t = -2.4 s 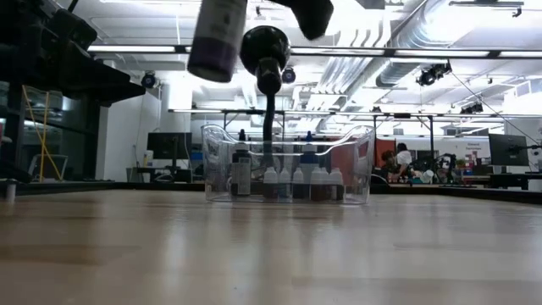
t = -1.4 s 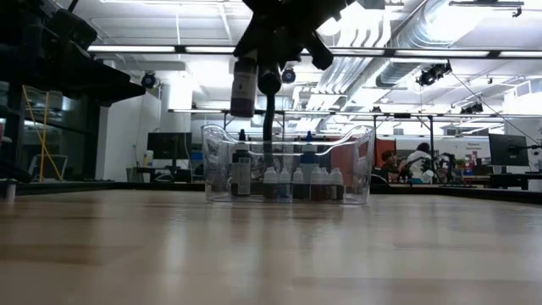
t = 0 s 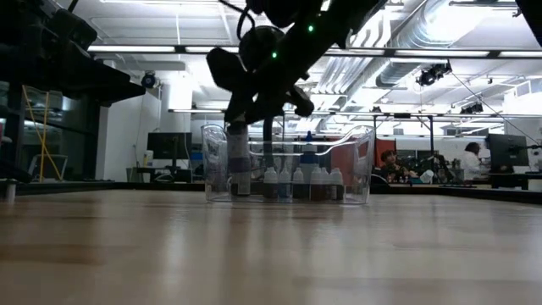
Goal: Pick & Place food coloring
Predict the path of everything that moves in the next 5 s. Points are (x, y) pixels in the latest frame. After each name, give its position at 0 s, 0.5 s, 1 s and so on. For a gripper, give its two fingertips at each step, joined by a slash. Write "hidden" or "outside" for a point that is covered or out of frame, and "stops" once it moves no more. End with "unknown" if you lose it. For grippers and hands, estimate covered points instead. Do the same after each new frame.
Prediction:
purple food coloring bottle: (238, 136) (239, 146) (239, 156) stops
robot's right gripper: (225, 118)/(236, 121) (226, 140)/(237, 142) (224, 143)/(239, 146) (229, 119)/(248, 123) (229, 41)/(247, 56) outside/(233, 11) outside outside outside outside outside

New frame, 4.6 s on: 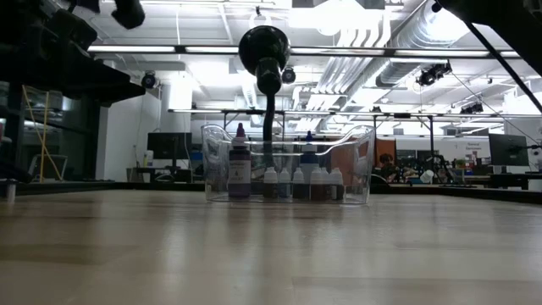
robot's right gripper: outside outside outside/(22, 79) outside/(8, 76) outside/(7, 85) outside/(3, 98) outside/(7, 109) outside outside outside outside

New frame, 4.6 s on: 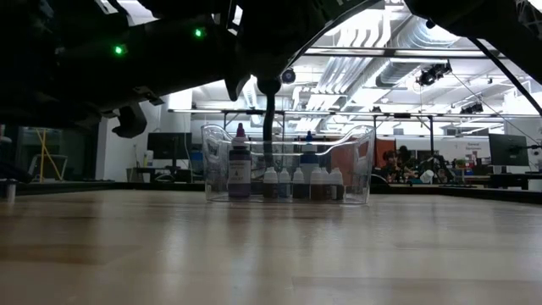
red food coloring bottle: hidden hidden (80, 59) (199, 79) (281, 103) (298, 116) (292, 134) (288, 147) (285, 150) (282, 153) (285, 157)
robot's right gripper: outside outside (57, 27)/(76, 36) (209, 55)/(221, 57) (260, 85)/(271, 84) (291, 91)/(302, 89) (279, 119)/(290, 119) (278, 132)/(288, 132) (273, 136)/(283, 136) (270, 140)/(282, 140) (273, 146)/(285, 146)

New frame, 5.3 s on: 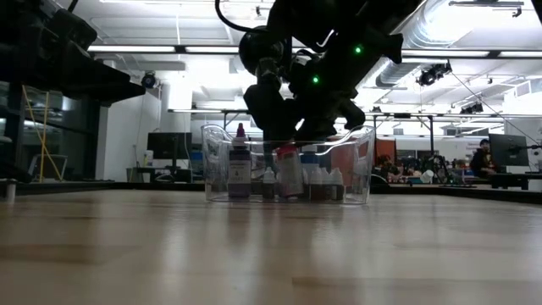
robot's right gripper: (270, 147)/(288, 146) (267, 148)/(289, 147) (275, 129)/(296, 129) (280, 61)/(299, 70) outside (350, 2)/(350, 2) (343, 22)/(343, 22) (361, 9)/(361, 9) outside (429, 37)/(429, 37) (429, 61)/(429, 61)

